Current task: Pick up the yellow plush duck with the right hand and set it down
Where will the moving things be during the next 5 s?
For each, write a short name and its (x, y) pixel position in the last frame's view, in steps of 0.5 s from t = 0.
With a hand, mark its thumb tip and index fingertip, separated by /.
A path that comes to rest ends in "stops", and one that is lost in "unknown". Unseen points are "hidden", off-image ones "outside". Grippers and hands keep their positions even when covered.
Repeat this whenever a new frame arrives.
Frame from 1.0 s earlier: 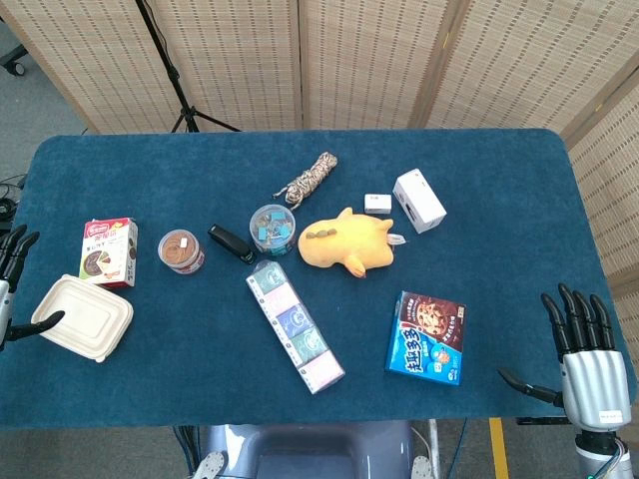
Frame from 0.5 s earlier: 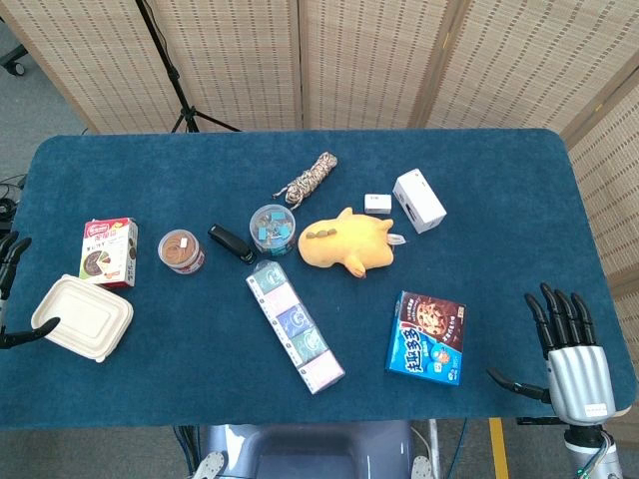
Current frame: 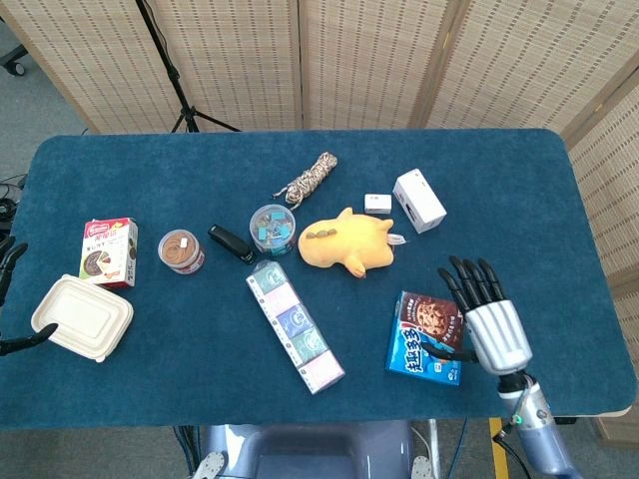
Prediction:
yellow plush duck: (347, 242) (347, 242) (347, 242) (347, 242) (347, 242) (347, 242) (350, 242) (358, 242) (365, 242) (356, 244) (348, 245)
left hand: (57, 325)/(27, 244) (53, 326)/(22, 245) (48, 323)/(13, 242) (47, 322)/(12, 242) (49, 323)/(15, 242) (49, 323)/(15, 242) (48, 323)/(15, 242) (50, 324)/(18, 243) stops
right hand: (421, 344)/(439, 268) (355, 302)/(370, 231) (309, 297)/(316, 231) (297, 288)/(303, 223) (321, 277)/(332, 215) (309, 275)/(318, 211) (309, 275)/(320, 213) (324, 277)/(337, 215) (345, 277)/(363, 215) (347, 275)/(369, 216) (319, 285)/(331, 222)

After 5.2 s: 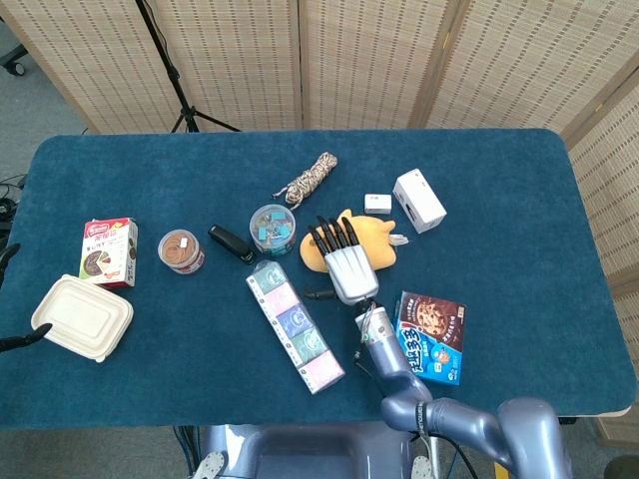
yellow plush duck: (348, 244) (352, 244) (365, 240) (372, 238) (363, 241) (347, 246) (349, 246) (363, 241) (362, 241) (348, 245) (346, 246)
right hand: (303, 293)/(309, 227) (313, 288)/(326, 226) (336, 279)/(355, 218) (350, 271)/(374, 212) (354, 267)/(380, 208) (344, 273)/(367, 215) (323, 288)/(339, 228) (345, 282)/(366, 222) (355, 274)/(379, 215) (357, 273)/(383, 213) (403, 290)/(431, 225)

